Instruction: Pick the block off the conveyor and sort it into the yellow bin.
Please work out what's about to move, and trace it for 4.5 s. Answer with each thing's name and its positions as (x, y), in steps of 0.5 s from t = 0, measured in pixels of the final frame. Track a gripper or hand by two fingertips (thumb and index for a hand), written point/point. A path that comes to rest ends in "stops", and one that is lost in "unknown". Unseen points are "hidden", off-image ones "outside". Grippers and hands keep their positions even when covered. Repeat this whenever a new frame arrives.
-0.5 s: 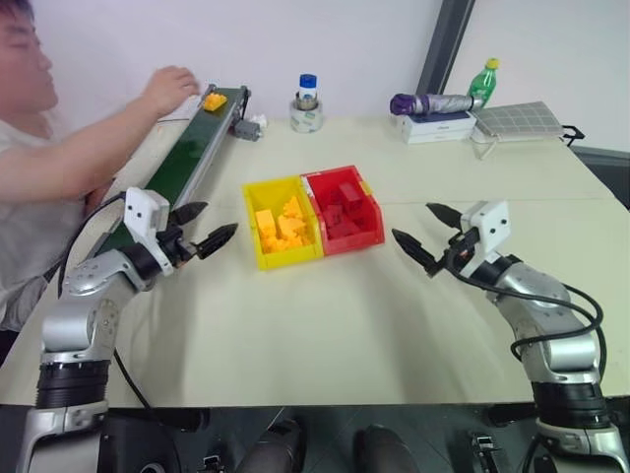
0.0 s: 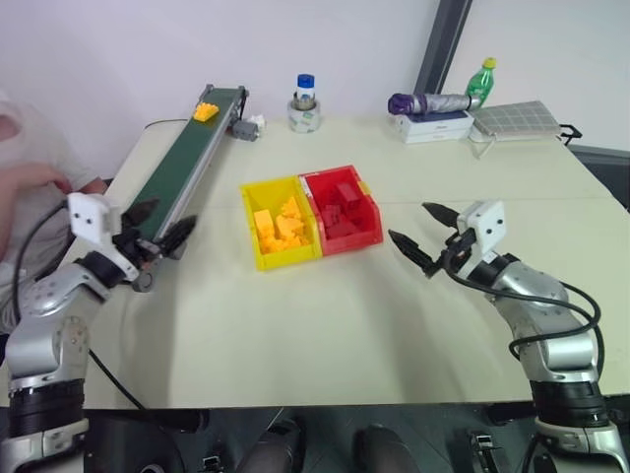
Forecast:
yellow toy block: (205, 111) (199, 123) (193, 135) (186, 147) (177, 161) (162, 179) (152, 193) (155, 195) (229, 187) (265, 193)
left gripper: (159, 200)/(197, 216) (126, 205)/(168, 215) (93, 211)/(139, 215) (76, 213)/(123, 215) (90, 210)/(135, 214) (120, 187)/(161, 193) (133, 192)/(170, 196) (139, 194)/(161, 196) (215, 186)/(237, 192) (251, 191)/(273, 195)
right gripper: (422, 204)/(388, 230) (413, 203)/(383, 233) (404, 202)/(377, 237) (395, 207)/(370, 245) (382, 224)/(358, 266) (382, 220)/(359, 261) (385, 222)/(361, 262) (387, 225)/(362, 264) (391, 221)/(364, 260) (392, 216)/(364, 255)
human hand: (65, 183)/(71, 194) (69, 191)/(71, 212) (73, 199)/(72, 229) (77, 205)/(73, 235) (74, 200)/(77, 215) (66, 202)/(73, 211) (70, 202)/(81, 197) (65, 205)/(78, 198) (54, 209)/(58, 197) (53, 209)/(56, 197)

